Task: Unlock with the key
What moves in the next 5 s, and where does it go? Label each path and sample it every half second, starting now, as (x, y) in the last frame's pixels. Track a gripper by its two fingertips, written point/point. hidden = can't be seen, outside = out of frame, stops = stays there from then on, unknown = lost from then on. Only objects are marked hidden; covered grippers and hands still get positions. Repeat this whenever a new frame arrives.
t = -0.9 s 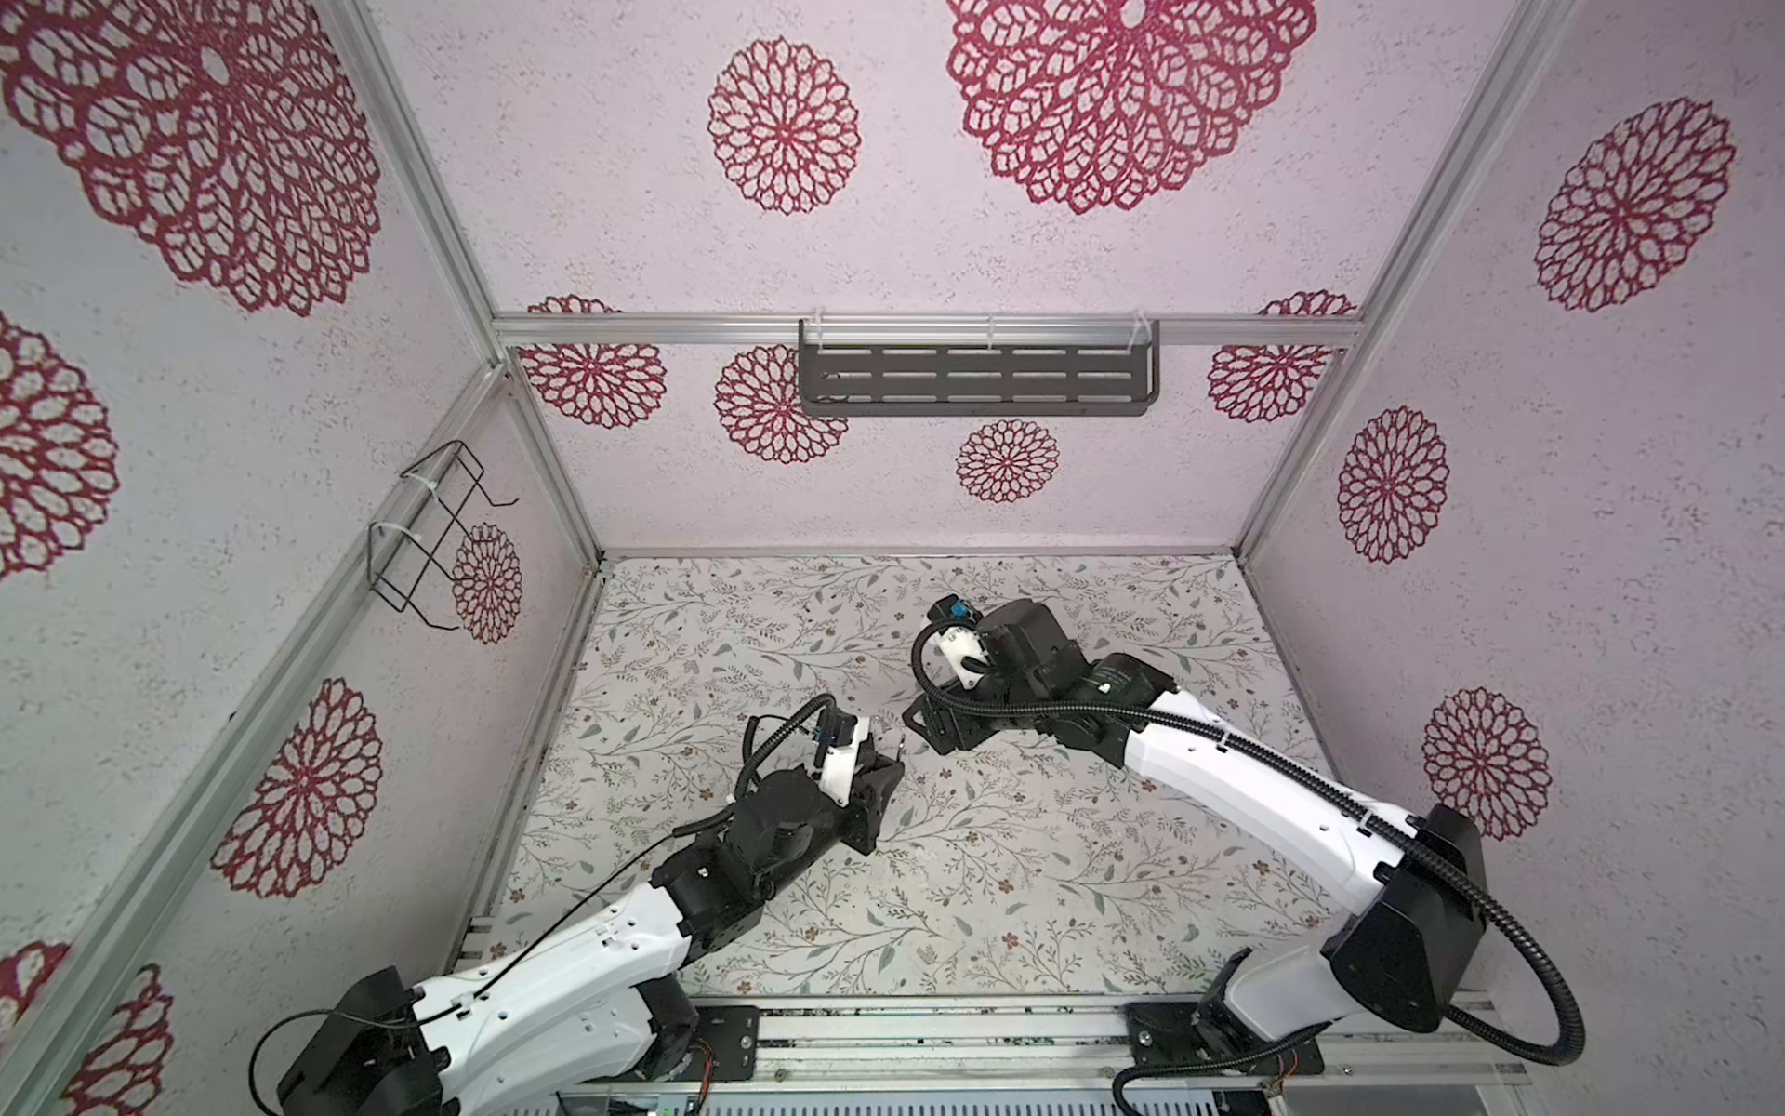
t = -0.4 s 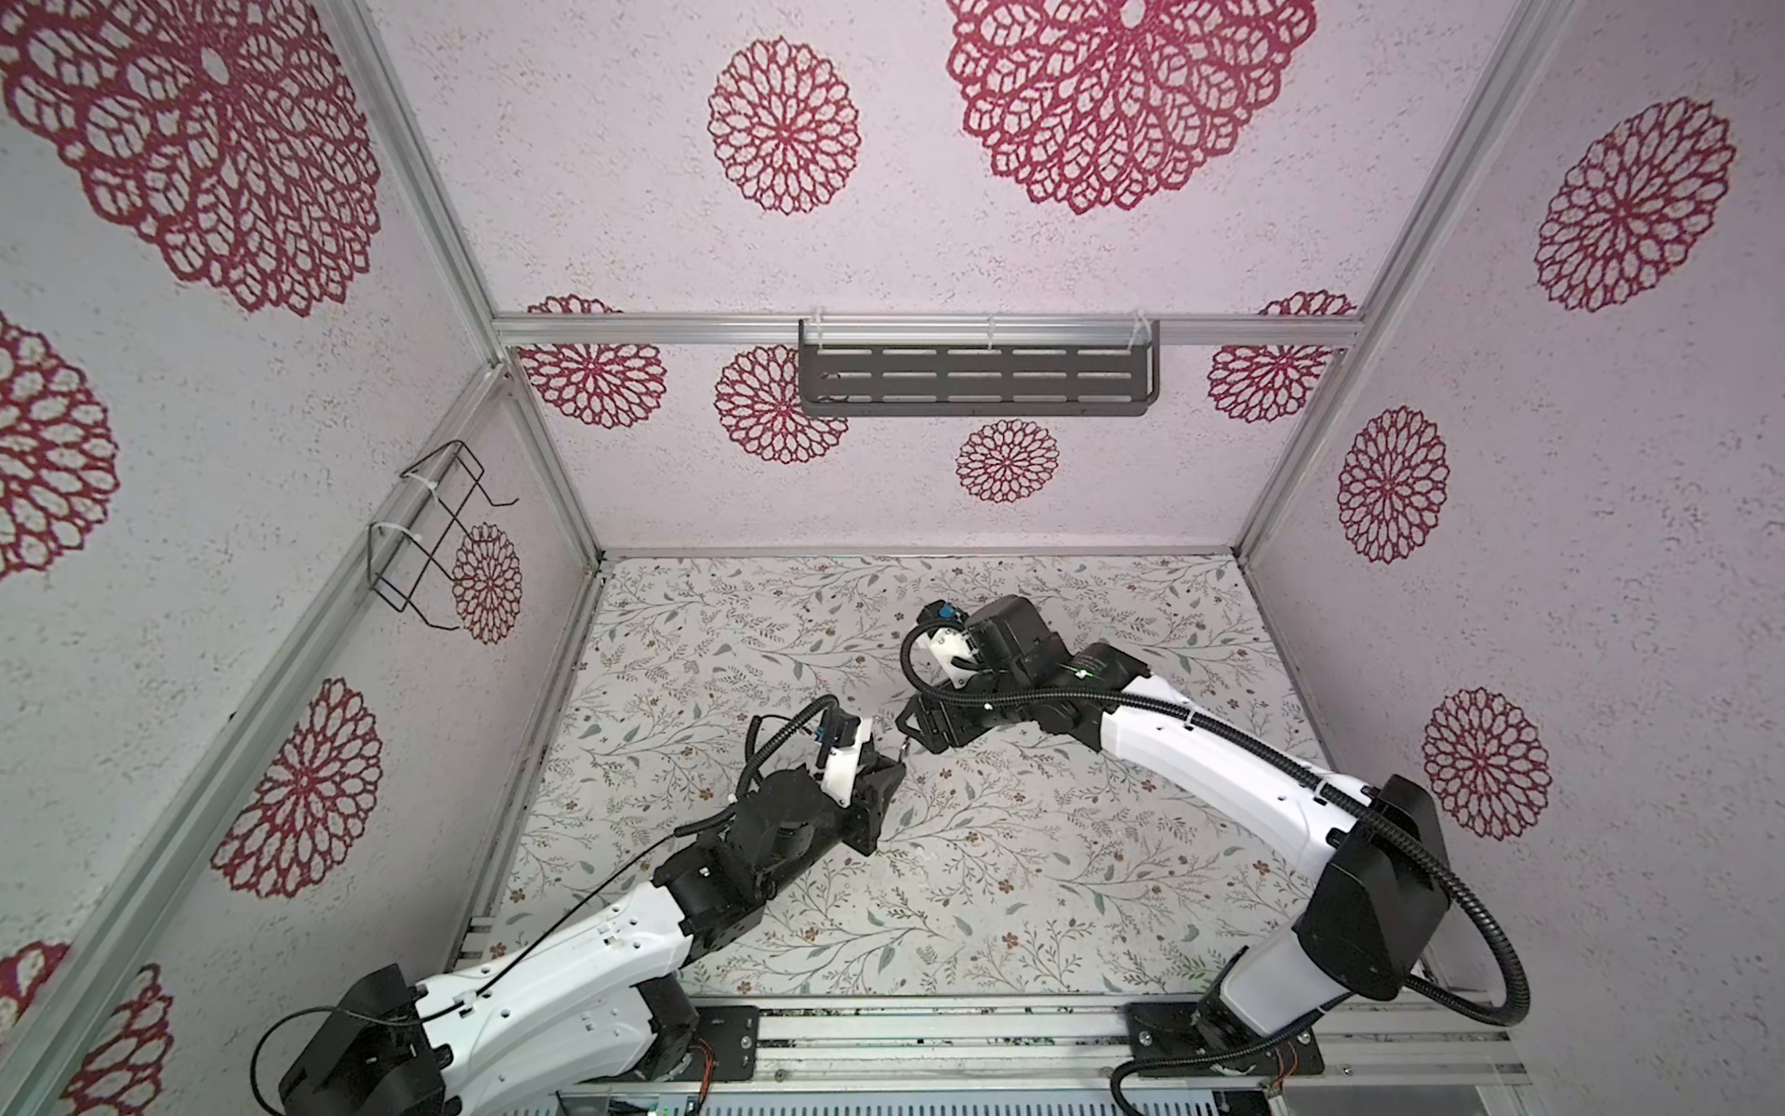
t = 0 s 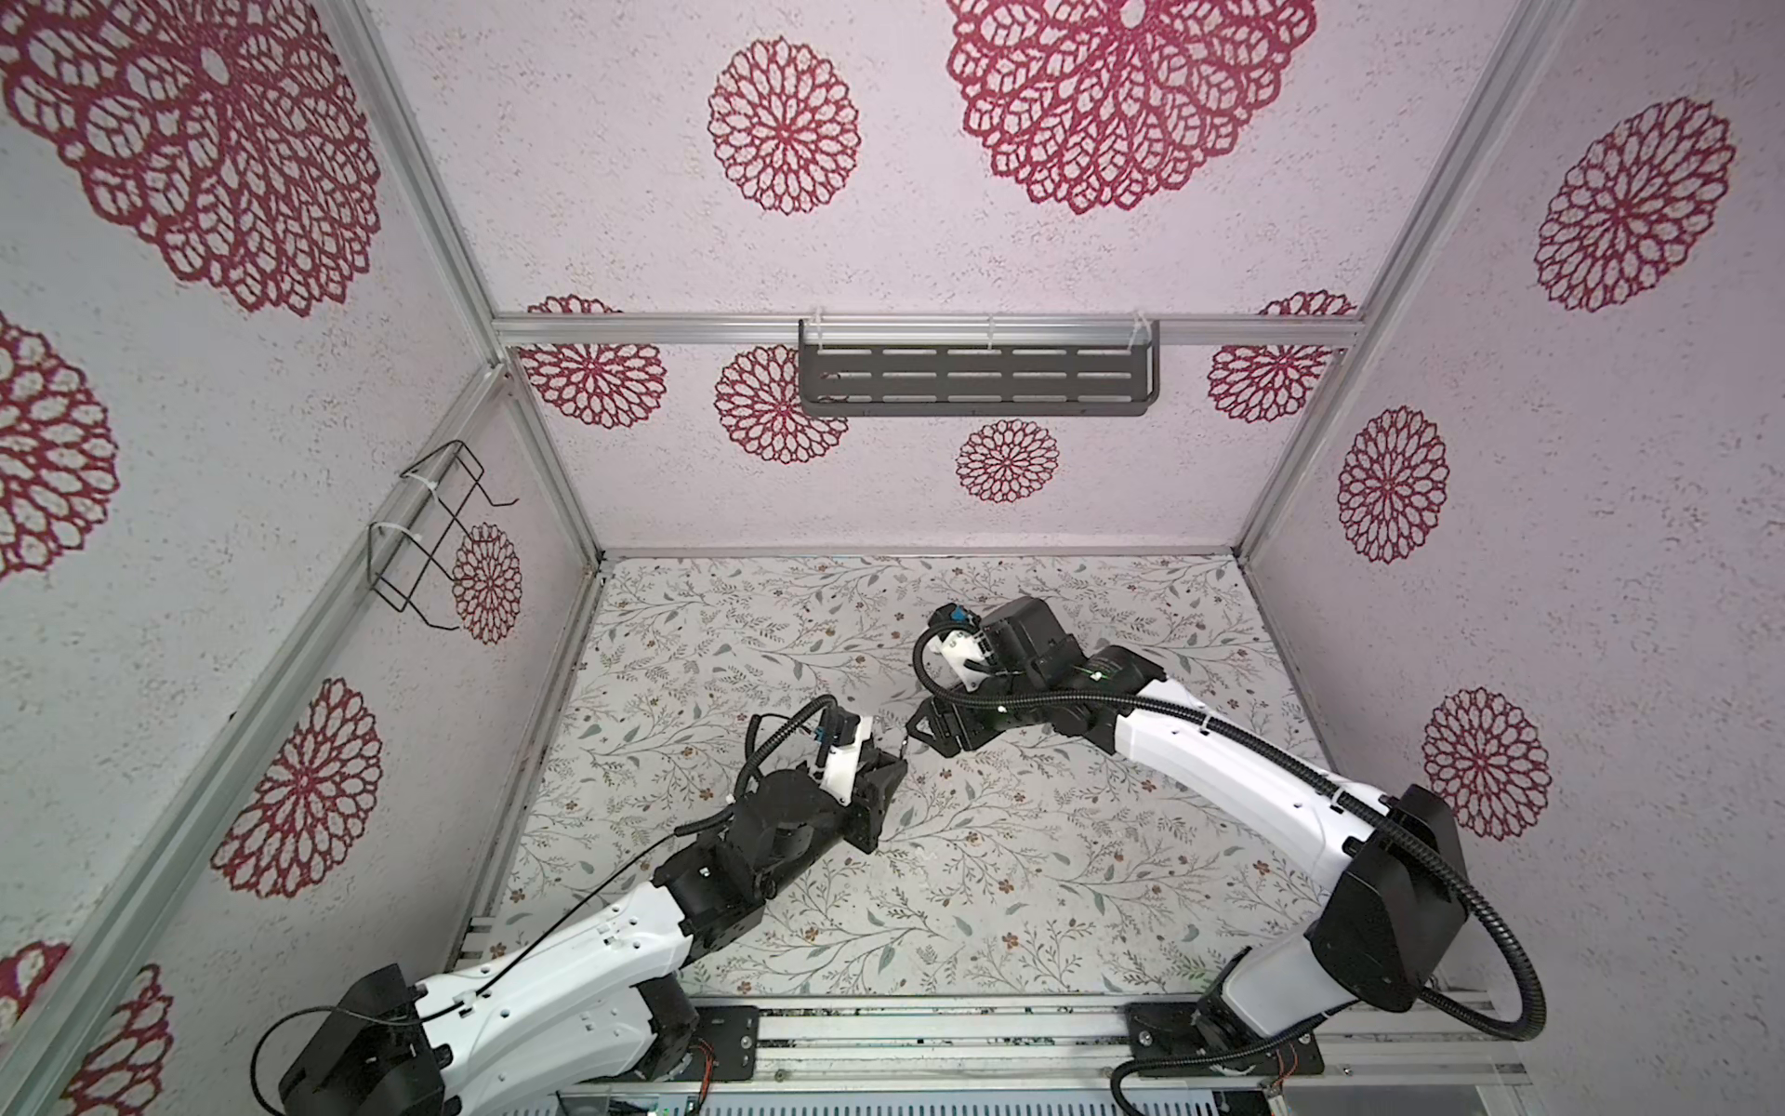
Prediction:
small black padlock with key: (895, 753) (898, 753) (900, 753) (899, 753) (923, 745) hidden hidden hidden (957, 778) stops
robot's left gripper: (883, 756)/(905, 767) (884, 757)/(906, 769) (888, 758)/(909, 770) (885, 752)/(907, 764) (891, 743)/(914, 749) (941, 757)/(965, 757) (940, 772)/(962, 774) (941, 771)/(964, 773) (925, 751)/(982, 753) (625, 675)/(699, 639) (596, 729)/(666, 702)
robot's right gripper: (909, 730)/(950, 706) (917, 726)/(958, 701) (902, 724)/(944, 701) (915, 738)/(956, 713) (993, 735)/(1044, 727) (1058, 751)/(1107, 766) (1063, 750)/(1110, 768) (1068, 747)/(1114, 767) (1087, 733)/(1135, 756) (1202, 691)/(1274, 727) (1169, 709)/(1239, 727)

